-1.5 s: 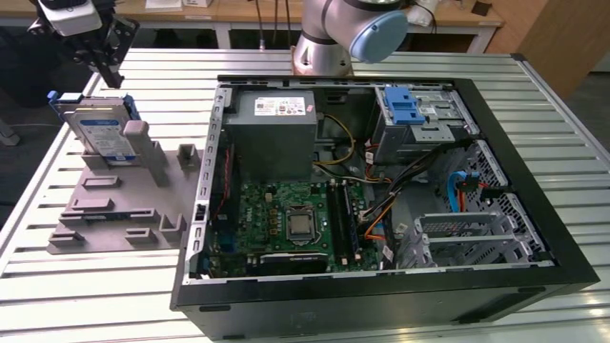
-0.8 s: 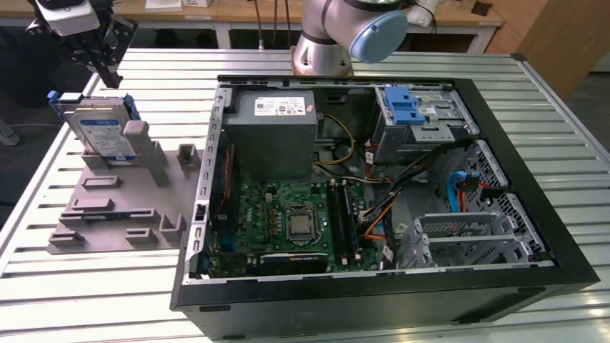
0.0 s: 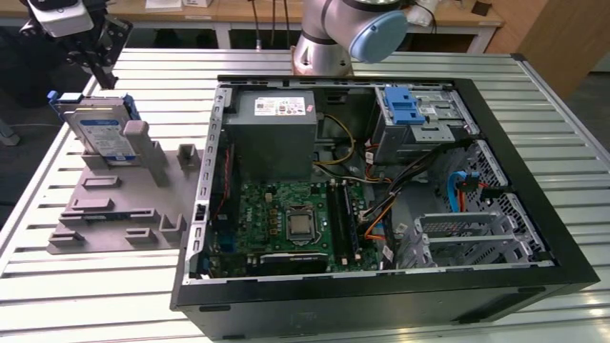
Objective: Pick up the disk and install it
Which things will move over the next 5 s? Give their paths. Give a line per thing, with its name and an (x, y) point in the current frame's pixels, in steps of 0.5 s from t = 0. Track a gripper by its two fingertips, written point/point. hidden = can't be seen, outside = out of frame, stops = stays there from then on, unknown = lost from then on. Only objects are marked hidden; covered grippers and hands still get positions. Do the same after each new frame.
black robot gripper: (106, 88)/(112, 88) (101, 88)/(107, 88) (96, 88)/(102, 88) (91, 88)/(97, 88) (87, 88)/(92, 88) (82, 89)/(88, 89) (77, 89)/(83, 89) (73, 89)/(79, 89) (70, 89)/(76, 89) (66, 89)/(72, 89) (63, 89)/(69, 89)

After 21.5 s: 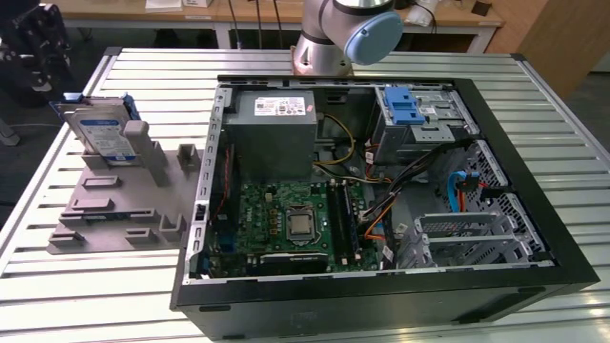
black robot gripper: (58, 106)/(73, 90) (59, 109)/(75, 91) (61, 112)/(77, 92) (62, 114)/(78, 93) (64, 118)/(80, 94) (68, 121)/(83, 97) (71, 122)/(85, 99) (72, 123)/(87, 100) stops

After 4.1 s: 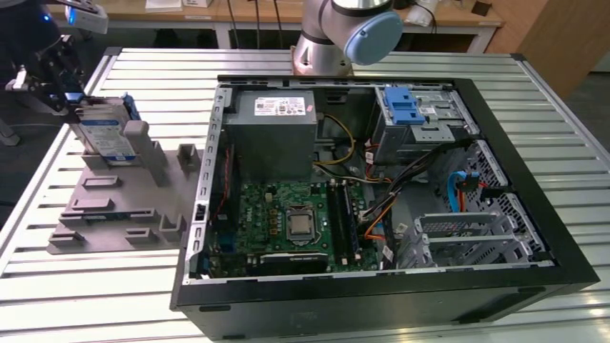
black robot gripper: (74, 124)/(88, 101) (74, 125)/(88, 102) (75, 124)/(87, 105) (77, 124)/(86, 109) stops

